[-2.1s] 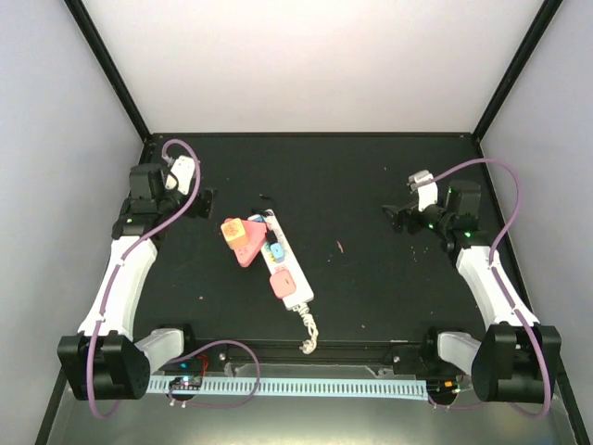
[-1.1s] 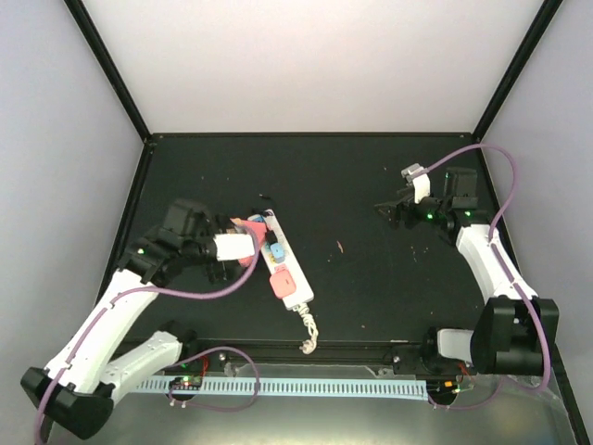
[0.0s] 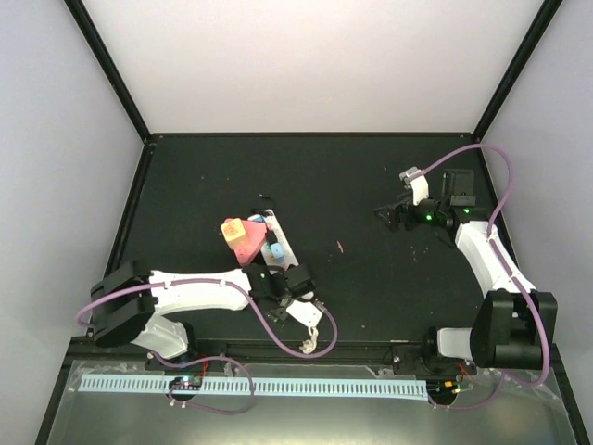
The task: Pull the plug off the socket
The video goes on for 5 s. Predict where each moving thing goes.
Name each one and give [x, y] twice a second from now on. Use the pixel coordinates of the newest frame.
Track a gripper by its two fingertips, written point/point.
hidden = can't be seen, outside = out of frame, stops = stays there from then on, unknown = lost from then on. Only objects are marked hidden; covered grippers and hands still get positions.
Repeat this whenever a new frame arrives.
white power strip: [282, 260] [283, 250] [279, 243] [279, 243] [279, 243] [279, 243] [279, 243] [280, 243] [289, 245] [312, 249] [312, 249]
pink square plug: hidden hidden hidden hidden [307, 252] [307, 252] [307, 252] [307, 252] [316, 255] [340, 261] [341, 261]
small blue plug: [277, 251] [278, 245] hidden hidden hidden [277, 238] hidden hidden hidden [313, 245] hidden
pink triangular adapter: [246, 241] [242, 244] [242, 255] [242, 255] [241, 253] [241, 253] [241, 253] [241, 253] [249, 253] [274, 256] [274, 256]
orange cube adapter: [233, 233] [231, 241] hidden hidden [236, 255] [236, 255] hidden hidden hidden [269, 257] [269, 257]
black plug with thin cable: [271, 237] [267, 236] [263, 236] hidden [263, 236] [263, 236] [263, 236] hidden hidden [298, 240] [298, 240]
robot's left gripper: [304, 280]/[286, 310] [318, 258]/[304, 288] [341, 229]/[334, 263] [311, 238]/[306, 274] [304, 246]/[299, 277] [308, 244]/[303, 272] [309, 238]/[307, 268] [303, 239]/[302, 270] [305, 244]/[302, 275] [320, 261]/[312, 291] [335, 252]/[326, 285]
robot's right gripper: [375, 212]/[398, 199] [376, 212]/[399, 199] [377, 212]/[400, 199] [365, 215]/[380, 206] [331, 231]/[338, 227] [321, 242]/[327, 238] [347, 253]/[353, 237] [345, 265]/[349, 252] [361, 267]/[362, 262] [387, 278]/[390, 262] [364, 242]/[373, 224]

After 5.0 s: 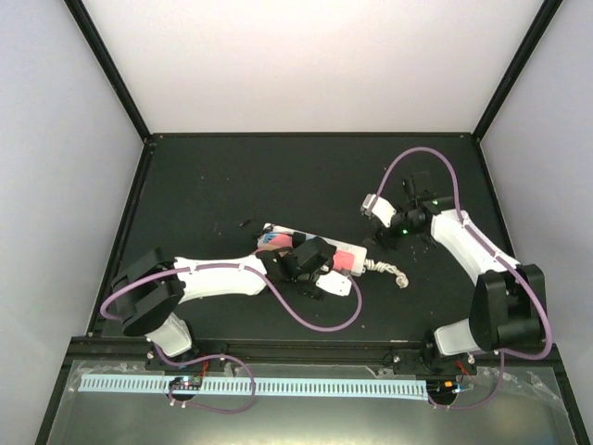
robot's left gripper: [335, 252]/[326, 285] [343, 251]/[334, 283] [345, 245]/[339, 270] [345, 235]/[342, 255] [341, 239]/[339, 255] [339, 246]/[338, 259] [340, 247]/[339, 258] [343, 246]/[342, 257] stops
robot's right gripper: [365, 243]/[375, 225] [353, 242]/[363, 230] [350, 247]/[358, 235] [354, 244]/[361, 235] [374, 258]/[381, 238] [368, 243]/[376, 228] [360, 244]/[363, 241] [358, 254]/[359, 254] stops

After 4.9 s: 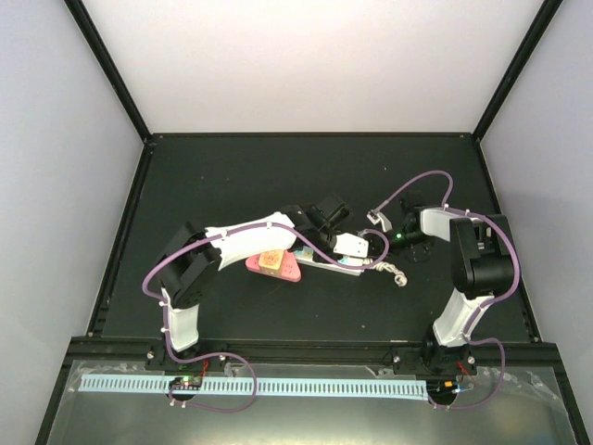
pink square plug: hidden hidden hidden [335, 228] [333, 235] [333, 238] [330, 242] stops
robot's left gripper: [343, 250]/[343, 255] [346, 245]/[346, 251] [343, 238]/[342, 244] [334, 226]/[334, 232] [330, 234]/[330, 240] [331, 238]/[331, 244] [321, 239]/[321, 251] [318, 241]/[318, 250] [321, 243]/[321, 252] [323, 244]/[323, 249] [313, 240]/[313, 245]
robot's right gripper: [358, 253]/[358, 253] [357, 252]/[358, 252] [357, 246]/[361, 246] [358, 232]/[368, 219] [348, 253]/[351, 230] [339, 246]/[340, 238] [338, 247]/[339, 240] [339, 247]/[339, 241] [339, 247]/[339, 240] [339, 251]/[340, 238] [339, 258]/[345, 227]

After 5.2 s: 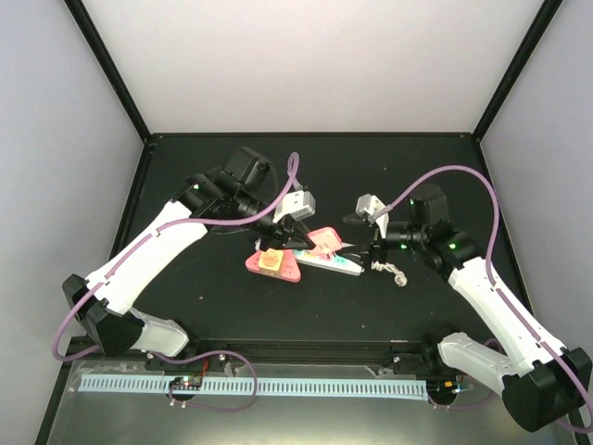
pink square plug: [324, 240] [326, 237] [327, 236] [313, 222] [297, 207] [262, 202] [210, 206] [192, 208] stops
robot's left gripper: [314, 240]/[313, 245] [316, 236]/[316, 241] [317, 237]/[317, 241] [316, 239]/[315, 244] [306, 227]/[307, 231] [244, 190]/[247, 192] [194, 209]/[198, 210] [185, 211]/[188, 211] [184, 212]/[190, 212] [183, 212]/[190, 211] [188, 196]/[202, 199]
robot's right gripper: [336, 252]/[344, 220] [332, 251]/[339, 218] [330, 248]/[337, 220] [328, 244]/[336, 218] [330, 244]/[337, 208] [331, 247]/[339, 212] [331, 249]/[338, 215] stops

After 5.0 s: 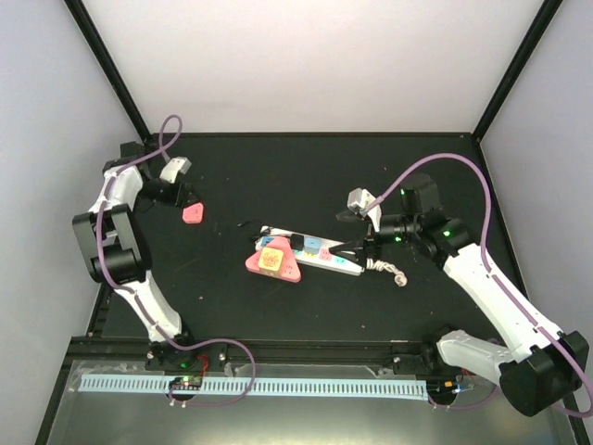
small blue plug: [312, 245] [312, 245] [312, 245] [312, 245] hidden hidden hidden hidden hidden hidden [235, 200]
robot's left gripper: [187, 198]/[201, 200] [235, 188]/[247, 209] [277, 208]/[278, 234] [308, 223]/[301, 247] [316, 235]/[308, 255] [315, 238]/[311, 251] [314, 240]/[311, 249] [315, 238]/[312, 247] [315, 230]/[312, 240] [295, 207]/[294, 218] [232, 189]/[236, 198]
robot's right gripper: [330, 251]/[338, 218] [332, 255]/[342, 224] [344, 267]/[354, 236] [348, 274]/[357, 245] [346, 273]/[355, 245] stops

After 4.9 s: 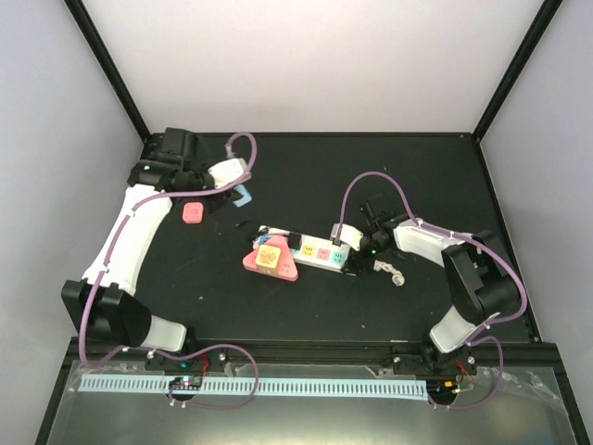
small blue plug: [241, 196] [212, 220] [202, 232] [194, 237] [191, 239] [191, 239] [191, 239] [191, 239] [191, 239] [191, 239] hidden
orange cube adapter: [268, 258] [265, 269] [265, 274] [265, 274] [265, 274] [265, 274] [265, 274] [265, 274] [265, 274] [264, 271] [265, 261]
robot's left gripper: [237, 188]/[241, 197] [205, 218]/[210, 222] [196, 227]/[201, 229] [188, 234]/[193, 234] [178, 233]/[188, 232] [169, 214]/[185, 217] [219, 195]/[232, 217] [273, 224]/[272, 250] [292, 243]/[286, 263] [294, 236]/[290, 255] [299, 231]/[295, 248]
robot's right gripper: [343, 270]/[350, 246] [339, 263]/[348, 235] [337, 261]/[347, 232] [336, 258]/[346, 229] [336, 258]/[346, 229] [334, 257]/[344, 228] [326, 262]/[334, 232] [323, 263]/[331, 236] [318, 255]/[326, 233] [319, 251]/[324, 241] [319, 249]/[324, 241]

